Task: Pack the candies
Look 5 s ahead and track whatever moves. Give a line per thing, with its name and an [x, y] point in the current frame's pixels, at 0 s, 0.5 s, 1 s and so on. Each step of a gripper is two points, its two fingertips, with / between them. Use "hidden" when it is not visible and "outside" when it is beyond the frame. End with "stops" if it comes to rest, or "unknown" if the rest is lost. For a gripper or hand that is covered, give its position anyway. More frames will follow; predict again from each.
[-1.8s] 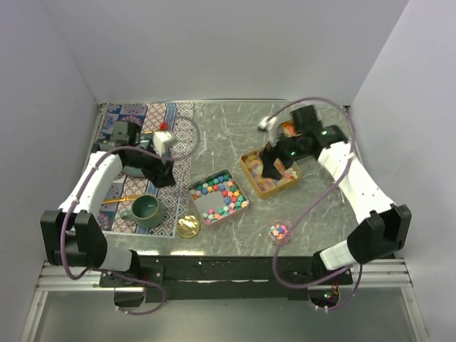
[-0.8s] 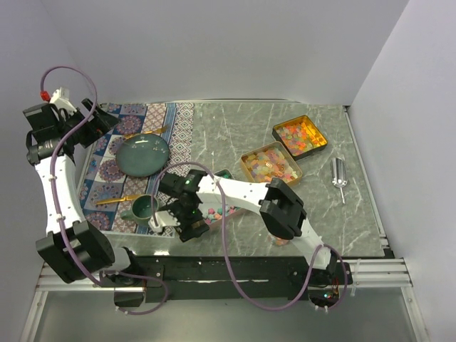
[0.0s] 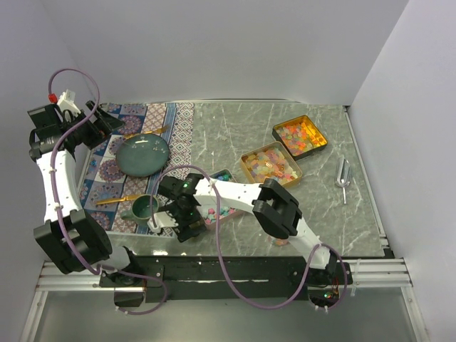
round gold lid: [188, 227] hidden hidden [229, 206] hidden hidden [284, 229] stops
robot's left gripper: [110, 135]/[124, 122] [111, 136]/[125, 124] [111, 132]/[124, 120] [142, 117]/[157, 115] [176, 134]/[190, 135] [181, 143]/[196, 145] stops
robot's right gripper: [196, 236]/[182, 217] [198, 237]/[185, 219] [202, 235]/[191, 216] [226, 217]/[219, 195] [295, 233]/[289, 210] [295, 237]/[287, 214] [285, 238]/[277, 216] [288, 240]/[280, 218] [291, 242]/[283, 220] [293, 243]/[285, 221] [289, 244]/[282, 221]

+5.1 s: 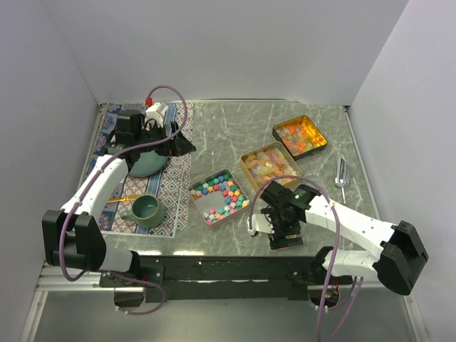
robot's left gripper: [180, 147]/[195, 148] [182, 148]/[196, 150] [203, 171]/[215, 180] [208, 192]/[222, 201] [206, 198]/[221, 206] [218, 208]/[231, 226] [237, 227]/[247, 250] [266, 228]/[276, 251] [276, 228]/[287, 251] [274, 226]/[283, 245] [272, 222]/[281, 241]
robot's right gripper: [290, 244]/[283, 222] [292, 246]/[286, 222] [308, 243]/[306, 218] [290, 211]/[290, 211] [283, 235]/[283, 235] [282, 235]/[282, 235] [286, 196]/[299, 175] [296, 202]/[314, 185] [308, 221]/[315, 197] [301, 230]/[291, 207] [292, 232]/[276, 212]

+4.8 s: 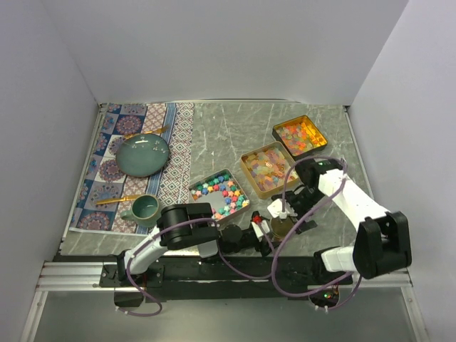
round gold lid: [282, 227] [280, 225] [279, 223] [277, 221] [278, 222] [278, 220] [276, 219] stops
clear jar of colorful candies: [281, 231] [279, 229] [278, 227] [276, 225] [277, 225] [276, 224] stops
robot's left gripper: [273, 223]/[281, 242] [271, 221]/[280, 239] [269, 218]/[278, 236] stops
robot's right gripper: [295, 233]/[280, 212] [295, 232]/[279, 212] [316, 230]/[303, 208] [288, 225]/[271, 205] [286, 230]/[269, 211] [308, 240]/[293, 218] [295, 219]/[281, 198] [283, 229]/[267, 210] [298, 232]/[285, 211] [303, 222]/[294, 199] [273, 208]/[273, 208]

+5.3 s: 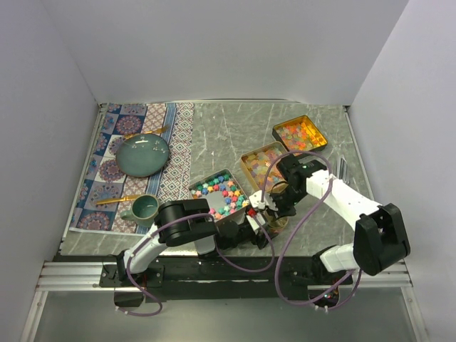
robot's left gripper: [266, 216]/[276, 233] [266, 216]/[276, 233] [266, 216]/[276, 233] [266, 216]/[276, 233] [266, 216]/[276, 233] [266, 217]/[276, 234] [265, 217]/[275, 234] [264, 217]/[275, 234] [261, 216]/[273, 236] [256, 212]/[265, 237] [221, 102]/[243, 116]
robot's right gripper: [272, 220]/[272, 220] [288, 212]/[280, 190] [287, 224]/[270, 204] [282, 225]/[266, 210] [280, 229]/[269, 210] [275, 230]/[272, 209] [274, 230]/[272, 209] [275, 231]/[275, 209] [305, 238]/[305, 216] [308, 190]/[324, 173] [315, 137]/[343, 137]

